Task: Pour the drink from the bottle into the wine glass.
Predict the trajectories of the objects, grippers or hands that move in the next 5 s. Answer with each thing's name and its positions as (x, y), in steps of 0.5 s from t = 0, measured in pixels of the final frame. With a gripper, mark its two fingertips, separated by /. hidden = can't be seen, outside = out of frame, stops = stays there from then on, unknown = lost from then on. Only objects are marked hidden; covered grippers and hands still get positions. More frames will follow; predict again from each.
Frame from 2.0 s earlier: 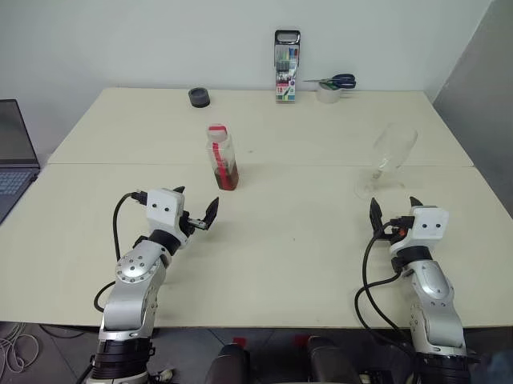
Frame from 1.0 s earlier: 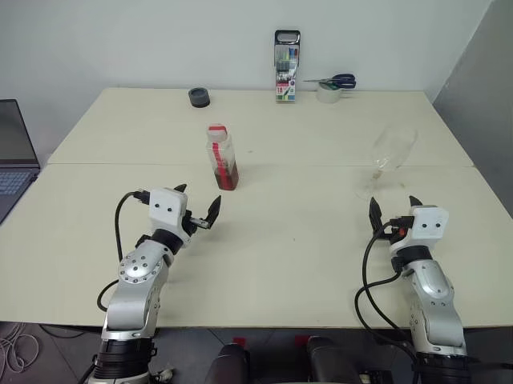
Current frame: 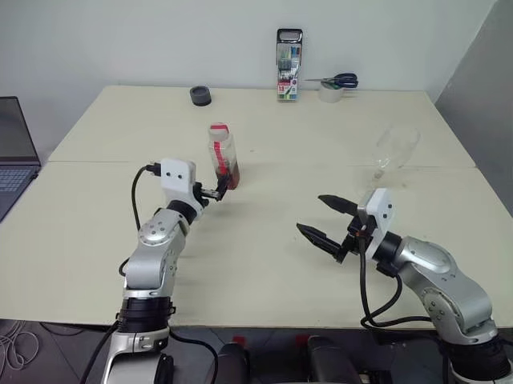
clear bottle with red tape: (224, 158) (225, 157) (226, 155) (227, 155) (228, 155) (238, 162) (266, 174) (283, 184) (292, 190) (291, 190) (290, 194)
white bottle cap with red tape: (219, 130) (219, 129) (220, 128) (221, 128) (223, 127) (233, 134) (262, 145) (282, 156) (293, 162) (293, 163) (292, 168)
left gripper: (193, 166)/(228, 172) (201, 155)/(236, 163) (208, 144)/(244, 149) (212, 140)/(245, 144) (216, 138)/(243, 142) (232, 141)/(253, 148) (270, 153)/(284, 164) (294, 165)/(302, 179) (304, 174)/(309, 190) (304, 174)/(309, 191) (304, 178)/(309, 195)
right gripper: (296, 224)/(317, 197) (294, 216)/(316, 188) (290, 209)/(312, 179) (290, 207)/(312, 177) (290, 207)/(312, 176) (293, 203)/(316, 173) (303, 194)/(328, 164) (297, 189)/(324, 159) (277, 168)/(305, 146) (278, 164)/(295, 150) (287, 179)/(305, 151)

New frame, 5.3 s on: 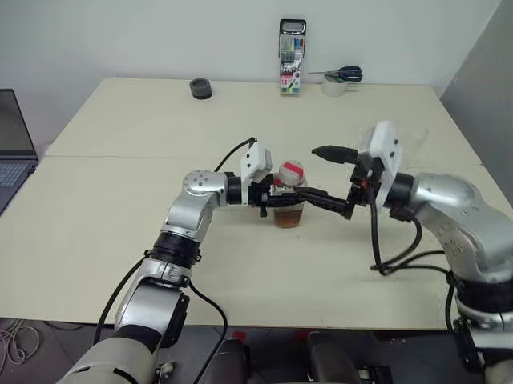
right gripper: (293, 189)/(311, 151) (277, 164)/(310, 143) (277, 165)/(299, 150) (283, 177)/(297, 155) (283, 177)/(310, 151) (273, 174)/(308, 150) (276, 182)/(311, 158) (281, 176)/(317, 157) (282, 165)/(317, 151) (279, 165)/(304, 153) (280, 181)/(298, 156)

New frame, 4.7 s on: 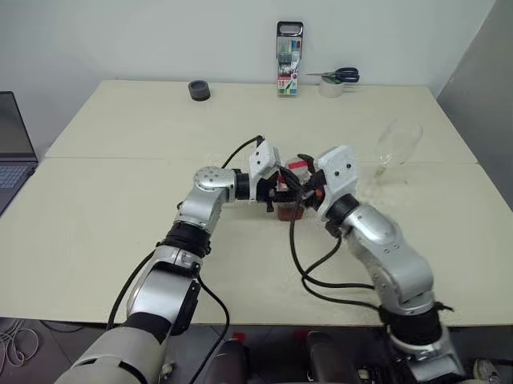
clear bottle with red tape: (293, 192) (285, 193) stops
white bottle cap with red tape: (297, 168) (289, 167) (289, 168) (290, 168) (289, 167) (288, 166) stops
left gripper: (307, 177)/(313, 194) (302, 178)/(305, 196) (303, 179)/(305, 197) stops
right gripper: (278, 166)/(297, 154) (281, 188)/(298, 157) (275, 181)/(297, 147) (277, 176)/(302, 145) (281, 178)/(305, 146) (276, 175)/(301, 142) (274, 172)/(300, 141) (279, 174)/(305, 142) (284, 175)/(309, 144) (288, 175)/(313, 144) (290, 176)/(315, 145)

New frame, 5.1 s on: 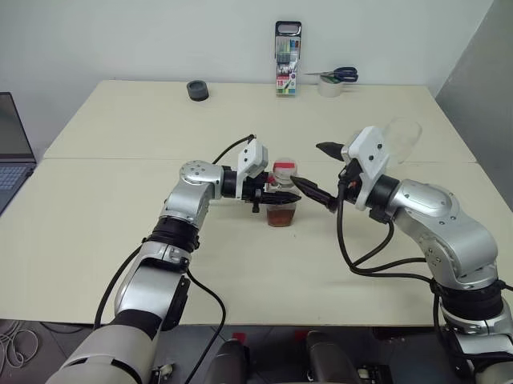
clear bottle with red tape: (282, 195) (283, 195) (284, 195) (285, 195) (285, 195) (284, 198) (255, 183) (208, 155) (171, 162) (152, 162) (151, 163)
white bottle cap with red tape: (285, 169) (287, 170) (287, 170) (287, 169) (288, 168) (297, 160) (324, 185) (358, 235) (359, 236) hidden hidden
left gripper: (298, 180)/(301, 198) (299, 180)/(303, 198) (300, 180)/(304, 198) (301, 180)/(305, 198) (301, 180)/(305, 198) (300, 184)/(304, 202) (266, 168)/(275, 183) (210, 138)/(227, 149) (166, 145)/(187, 152) (141, 144)/(164, 148) (139, 160)/(173, 164)
right gripper: (290, 176)/(316, 145) (295, 185)/(318, 153) (289, 188)/(311, 154) (280, 183)/(302, 152) (276, 177)/(292, 154) (285, 166)/(298, 147) (312, 189)/(326, 173) (346, 236)/(362, 226) (317, 237)/(338, 211) (259, 214)/(278, 186) (262, 213)/(282, 184)

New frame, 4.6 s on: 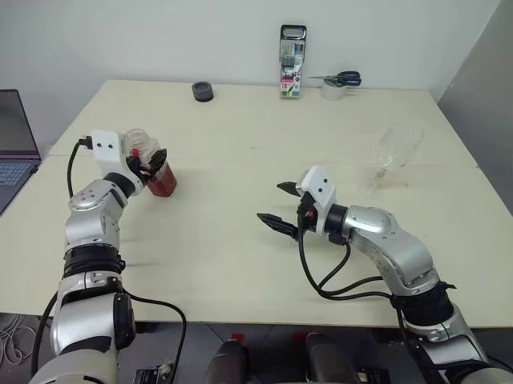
clear bottle with red tape: (152, 162) (150, 163) (150, 163) (151, 164) (150, 165) (144, 167) (141, 167) (142, 167) (140, 167) (141, 167) (146, 165)
clear wine glass: (393, 158) (392, 158) (391, 158) (392, 158) (391, 158) (381, 155) (322, 161) (251, 177) stops
left gripper: (138, 144)/(167, 149) (140, 163)/(175, 168) (157, 180)/(192, 189) (196, 191)/(222, 210) (226, 196)/(245, 223) (234, 193)/(250, 222) (215, 195)/(235, 221) (195, 194)/(218, 218) (196, 188)/(221, 211) (192, 180)/(220, 200) (172, 192)/(203, 205)
right gripper: (256, 214)/(277, 185) (263, 212)/(284, 184) (285, 208)/(308, 185) (329, 202)/(360, 191) (360, 188)/(391, 185) (361, 174)/(379, 171) (309, 183)/(319, 179) (241, 199)/(254, 191) (238, 205)/(256, 190) (249, 217)/(268, 195) (271, 240)/(286, 209)

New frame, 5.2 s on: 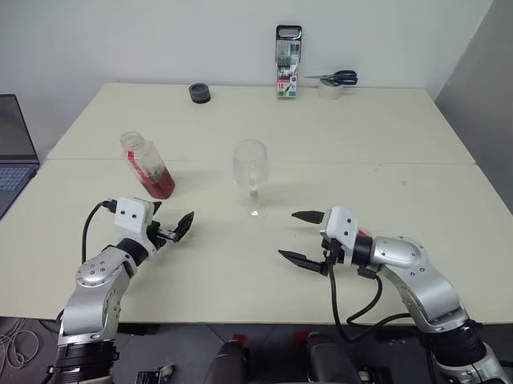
clear bottle with red tape: (148, 165) (151, 164) (151, 164) (151, 164) (179, 152) (208, 140) (212, 129) (217, 119) (219, 111) (219, 108) (219, 106)
left gripper: (161, 202)/(194, 211) (140, 192)/(175, 199) (133, 178)/(168, 186) (142, 164)/(169, 170) (173, 150)/(196, 156) (202, 135)/(220, 147) (210, 121)/(221, 137) (218, 106)/(221, 126) (222, 95)/(220, 118) (222, 91)/(220, 114) (222, 86)/(220, 110)
right gripper: (278, 250)/(291, 214) (279, 245)/(294, 209) (280, 241)/(295, 207) (278, 238)/(294, 203) (282, 221)/(303, 186) (291, 207)/(313, 173) (294, 204)/(316, 169) (296, 200)/(319, 166) (298, 197)/(320, 164) stops

